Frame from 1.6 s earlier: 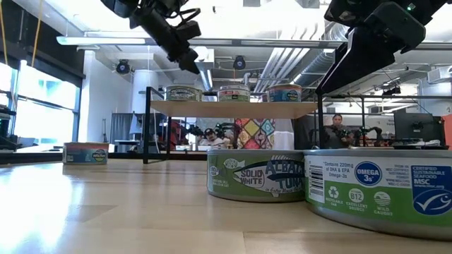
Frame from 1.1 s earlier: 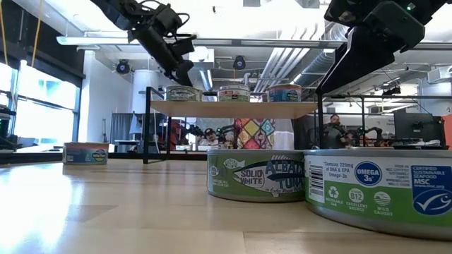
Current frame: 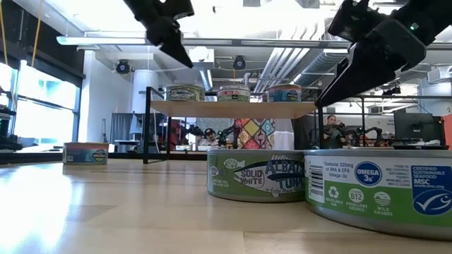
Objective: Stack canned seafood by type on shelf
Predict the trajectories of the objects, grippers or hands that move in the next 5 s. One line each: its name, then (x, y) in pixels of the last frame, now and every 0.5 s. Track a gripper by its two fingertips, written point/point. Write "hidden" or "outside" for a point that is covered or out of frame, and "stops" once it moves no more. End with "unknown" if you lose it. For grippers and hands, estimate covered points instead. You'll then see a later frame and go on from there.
robot's left gripper: (191, 68)/(191, 68) (190, 81)/(190, 81) (200, 87)/(200, 87) (199, 66)/(199, 66) (159, 98)/(159, 98) (128, 118)/(128, 118) (121, 118)/(121, 118) (100, 112)/(107, 110) (101, 110)/(110, 111) (97, 133)/(103, 136) (97, 142)/(102, 148)
robot's right gripper: (322, 103)/(317, 106) (320, 99)/(313, 103) (320, 99)/(313, 103) (313, 102)/(309, 104) (311, 103)/(308, 105) (308, 99)/(305, 102) (305, 95)/(304, 101) (302, 92)/(302, 99) (296, 119)/(297, 121) (290, 116)/(287, 122) (290, 115)/(286, 121)

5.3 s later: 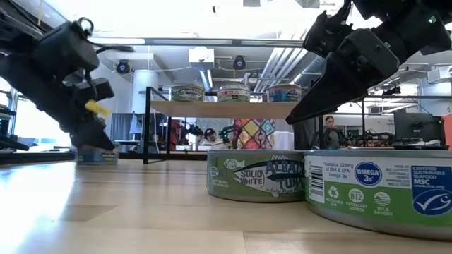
pink and blue salmon can: (97, 155) (126, 155) (155, 156) (196, 152) (240, 146) (272, 143) (274, 143) (272, 143) (275, 143) (281, 143) (285, 140)
robot's left gripper: (106, 147)/(108, 150) (121, 150)/(121, 150) (143, 150)/(143, 150) (233, 144)/(233, 144) (251, 120)/(251, 121) (253, 119)/(253, 119) (258, 106)/(258, 106) (263, 101)/(264, 107) (261, 133)/(265, 140) (263, 138)/(264, 141) (269, 131)/(272, 126)
robot's right gripper: (292, 116)/(287, 122) (293, 109)/(286, 119) (292, 100)/(283, 113) (292, 100)/(283, 114) (304, 119)/(290, 124) (314, 112)/(280, 98) (294, 99)/(267, 98) (300, 81)/(280, 91) (318, 81)/(294, 93) (345, 142)/(313, 128) (317, 161)/(288, 145)

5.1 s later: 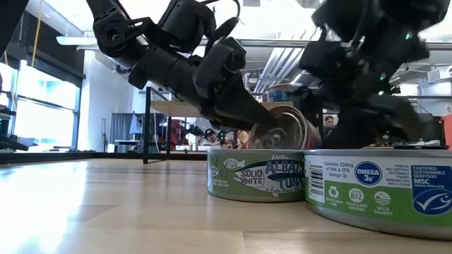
pink and blue salmon can: (285, 139) (282, 147) (287, 159) (287, 159) (286, 159) (297, 142) (298, 139) (297, 138) (299, 137) (292, 130) (275, 122)
green albacore tuna can: (258, 176) (258, 176) (258, 176) (258, 176) (258, 176) (258, 176) (258, 176) (260, 176) (270, 176) (280, 177) (280, 177)
white and green tuna can: (391, 193) (391, 193) (391, 193) (391, 193) (391, 193) (391, 193) (391, 193) (393, 193) (406, 194) (420, 196) (420, 196)
robot's left gripper: (270, 129)/(274, 123) (266, 130)/(272, 124) (264, 133)/(270, 127) (262, 144)/(266, 144) (266, 140)/(267, 141) (277, 109)/(274, 121) (276, 114)/(273, 132) (280, 129)/(281, 148) (284, 137)/(288, 154) (282, 130)/(285, 143) (258, 117)/(260, 126)
robot's right gripper: (310, 165)/(284, 150) (331, 162)/(309, 157) (363, 157)/(327, 142) (308, 143)/(289, 130) (291, 159)/(290, 158) (297, 122)/(297, 122) (295, 115)/(295, 115) (288, 109)/(288, 109) (288, 108)/(288, 109) (277, 65)/(266, 74) (296, 114)/(271, 105)

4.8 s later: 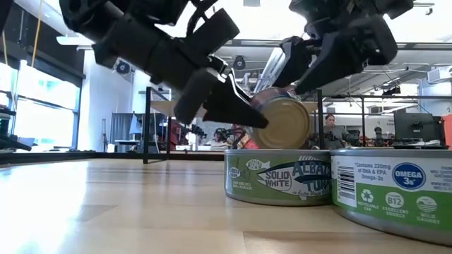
pink and blue salmon can: (277, 119) (273, 126) (284, 84) (282, 70) (280, 55) (278, 73) (276, 80) (276, 81) (276, 85) stops
robot's left gripper: (263, 114)/(265, 122) (256, 120)/(258, 128) (249, 93)/(253, 97) (227, 77)/(229, 80) (224, 76)/(228, 79) (224, 77)/(228, 80) (223, 78)/(227, 82) (223, 78)/(227, 82) (223, 78)/(227, 82) (223, 78)/(227, 82) (249, 70)/(251, 72)
robot's right gripper: (296, 93)/(274, 90) (283, 137)/(262, 124) (287, 83)/(278, 79) (290, 33)/(287, 27) (279, 59)/(277, 51) (276, 90)/(274, 81) (276, 91)/(273, 80) (280, 87)/(276, 74) (283, 81)/(279, 69) (291, 47)/(284, 54) (322, 61)/(304, 78)

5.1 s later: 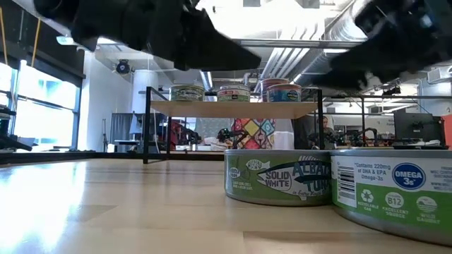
green albacore tuna can: (280, 177) (280, 177) (280, 177) (280, 177) (280, 177) (280, 177) (280, 177) (281, 174) (274, 157) (254, 124) (215, 62)
robot's left gripper: (257, 66)/(259, 65) (236, 68)/(235, 58) (238, 90)/(239, 78) (236, 90)/(234, 81) (234, 85)/(230, 80) (233, 75)/(218, 76) (271, 115)/(245, 131) (265, 166)/(254, 178) (262, 161)/(262, 161) (249, 108)/(249, 108) (211, 47)/(211, 47)
robot's right gripper: (328, 64)/(312, 81) (327, 85)/(314, 98) (324, 94)/(324, 102) (360, 123)/(367, 122) (369, 142)/(377, 140) (358, 147)/(361, 153) (354, 109)/(345, 124) (350, 108)/(343, 122) stops

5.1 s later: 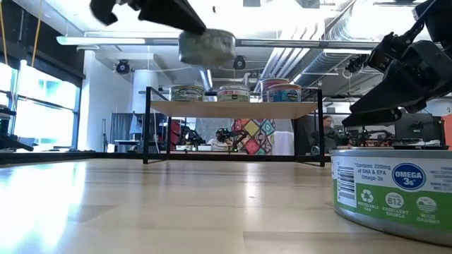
green albacore tuna can: (207, 48) (191, 57) (185, 73) (184, 75) (186, 82) stops
white and green tuna can: (420, 196) (420, 196) (420, 196) (420, 196) (420, 196) (420, 196) (420, 196) (408, 194) (339, 179) (270, 164) (270, 164)
robot's left gripper: (206, 33)/(206, 33) (194, 46)/(194, 46) (189, 62)/(189, 62) (186, 65)/(186, 65) (186, 64)/(186, 66) (198, 41)/(197, 41) (213, 59)/(213, 59) (239, 76)/(239, 77) (236, 78)/(237, 79) (235, 80)/(235, 81) (269, 125)/(269, 126)
robot's right gripper: (351, 110)/(343, 123) (351, 111)/(344, 124) (351, 112)/(344, 124) (351, 112)/(344, 124) (351, 112)/(344, 124) (376, 94)/(355, 115) outside/(449, 68) (421, 134)/(419, 135) (298, 170)/(298, 170) (274, 111)/(274, 111) (289, 119)/(287, 119)

